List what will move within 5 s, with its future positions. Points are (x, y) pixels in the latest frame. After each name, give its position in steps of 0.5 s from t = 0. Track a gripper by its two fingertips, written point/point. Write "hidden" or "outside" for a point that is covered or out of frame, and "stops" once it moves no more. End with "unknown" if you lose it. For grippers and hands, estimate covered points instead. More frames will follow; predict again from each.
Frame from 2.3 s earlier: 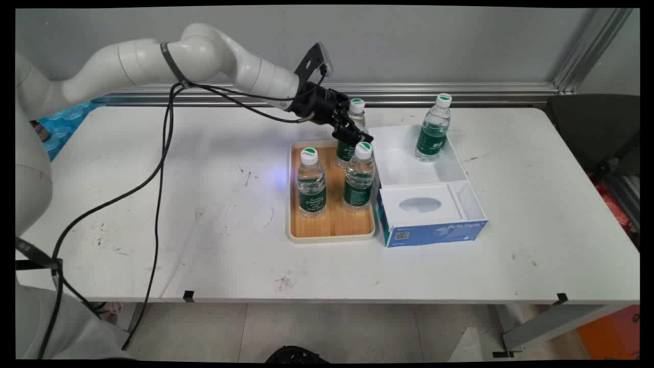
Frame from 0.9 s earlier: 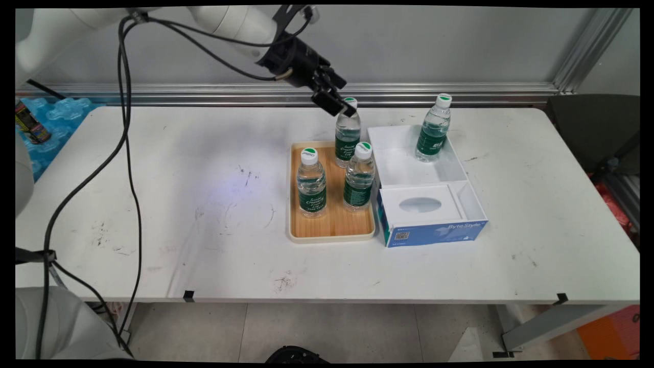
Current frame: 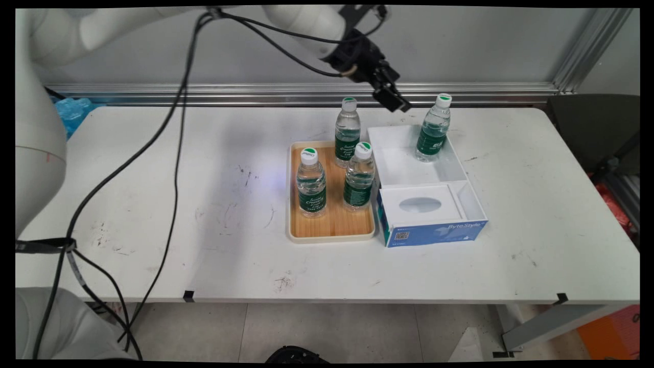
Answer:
water bottle with green label: (433, 130) (433, 130) (433, 130) (433, 128) (433, 127) (433, 125) (429, 111) (422, 100) (400, 100) (382, 103) (374, 105)
black robot gripper: (409, 108)/(400, 89) (425, 116)/(416, 97) (441, 124)/(432, 105) (443, 124)/(435, 107) (445, 124)/(437, 109) (446, 123)/(439, 109) (442, 109)/(435, 96) (435, 97)/(428, 84) (413, 97)/(406, 84) (395, 99)/(389, 85) (386, 100)/(380, 87)

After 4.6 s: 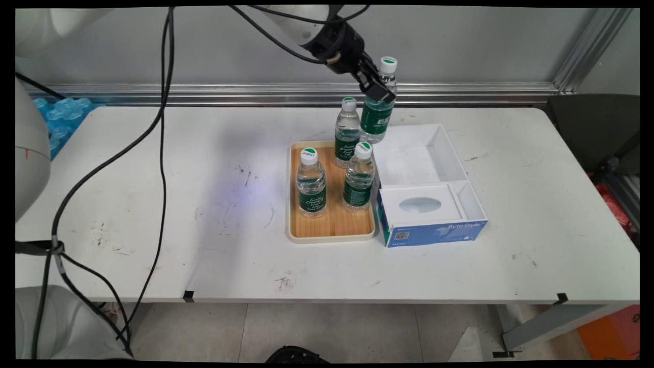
water bottle with green label: (379, 103) (372, 105) (365, 106) (358, 109) (349, 112) (338, 114) (325, 115) (316, 117) (313, 122) (311, 127) (310, 131)
black robot gripper: (391, 99)/(385, 86) (385, 101)/(379, 87) (378, 102)/(372, 89) (370, 105)/(365, 91) (361, 108)/(356, 95) (351, 110)/(346, 97) (338, 111)/(333, 98) (328, 113)/(324, 100) (324, 119)/(321, 105) (320, 125)/(317, 110) (319, 130)/(316, 114)

